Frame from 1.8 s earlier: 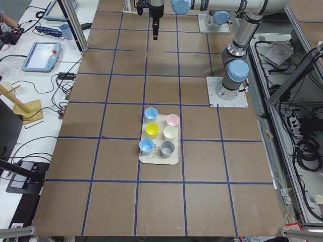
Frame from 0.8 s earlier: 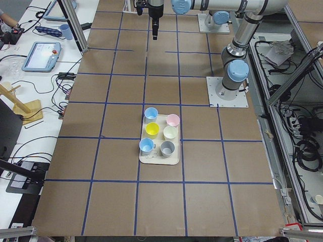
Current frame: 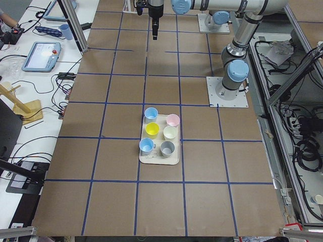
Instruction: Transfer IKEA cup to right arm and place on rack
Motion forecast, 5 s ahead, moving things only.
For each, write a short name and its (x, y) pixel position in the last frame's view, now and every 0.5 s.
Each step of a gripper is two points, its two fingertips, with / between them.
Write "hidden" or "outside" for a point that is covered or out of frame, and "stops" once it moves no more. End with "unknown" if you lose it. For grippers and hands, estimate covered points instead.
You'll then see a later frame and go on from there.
robot's left gripper: (155, 40)/(156, 30) (155, 40)/(156, 30) (155, 40)/(156, 30) (155, 41)/(156, 31) (152, 50)/(154, 40) (153, 84)/(157, 71) (159, 114)/(167, 101) (164, 129)/(173, 119) (163, 136)/(171, 128) (165, 139)/(173, 131) (166, 140)/(172, 134)

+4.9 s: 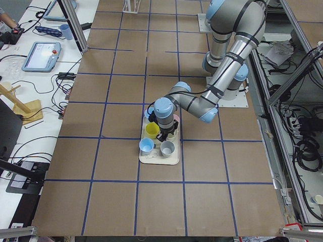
cream plastic cup: (170, 134) (171, 133) (172, 132) (173, 124) (171, 99) hidden hidden (155, 6) hidden hidden hidden
robot's left gripper: (165, 140)/(172, 134) (168, 138)/(169, 137) (168, 137)/(168, 136) (167, 129)/(167, 128) (165, 97)/(166, 97) (162, 54)/(162, 54) (155, 25)/(155, 25) (156, 6)/(156, 5) (159, 0)/outside stops

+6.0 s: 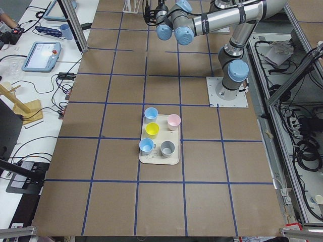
robot's left gripper: (161, 5)/outside (160, 6)/outside (161, 15)/outside (162, 35)/(161, 21) (162, 41)/(161, 30) (161, 40)/(161, 30) (159, 42)/(161, 33) (156, 42)/(157, 33) stops

